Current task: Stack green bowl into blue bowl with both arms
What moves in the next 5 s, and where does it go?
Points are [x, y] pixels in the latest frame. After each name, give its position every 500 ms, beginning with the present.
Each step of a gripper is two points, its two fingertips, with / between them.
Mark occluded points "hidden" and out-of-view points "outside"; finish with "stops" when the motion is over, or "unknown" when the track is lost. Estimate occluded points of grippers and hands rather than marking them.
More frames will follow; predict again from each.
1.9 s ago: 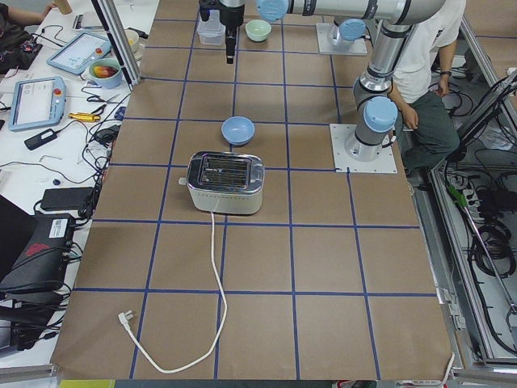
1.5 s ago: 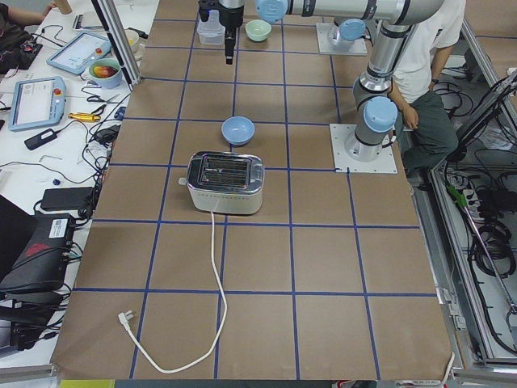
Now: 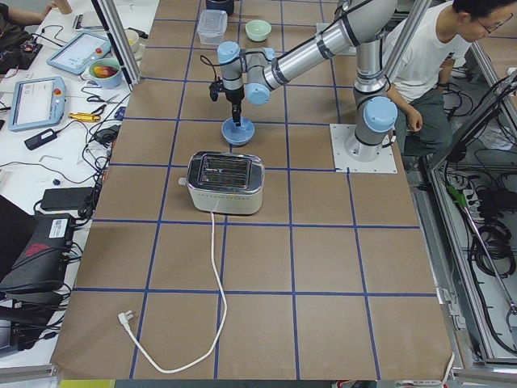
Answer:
blue bowl: [238, 130] [237, 120] [237, 109] [244, 87] [246, 76] [243, 77] stops
robot's left gripper: [239, 126]/[240, 113] [242, 125]/[242, 121] [238, 104]/[238, 103] [249, 71]/[249, 71] [246, 70]/[246, 69] [242, 68]/[242, 66] [228, 73]/[230, 59] [229, 69]/[230, 53] stops
robot's right gripper: outside outside outside outside outside outside outside outside [262, 16]/[261, 7] [262, 26]/[262, 17] [262, 27]/[263, 24]

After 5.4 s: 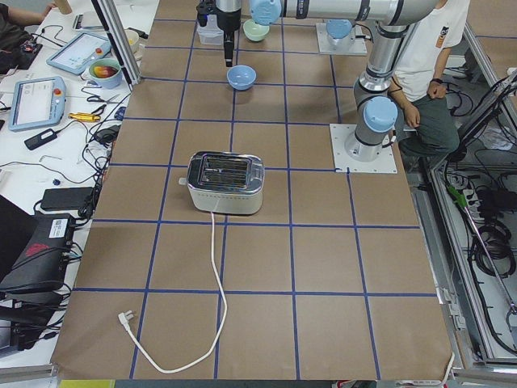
green bowl: [256, 30] [252, 41] [247, 51] [244, 61] [243, 66] [242, 69] stops
robot's right gripper: [259, 24]/[259, 23] [250, 25]/[250, 25] [250, 41]/[250, 40] [250, 56]/[251, 55] [248, 61]/[248, 60] [245, 62]/[248, 57] [241, 37]/[246, 28] [246, 6]/outside outside outside outside

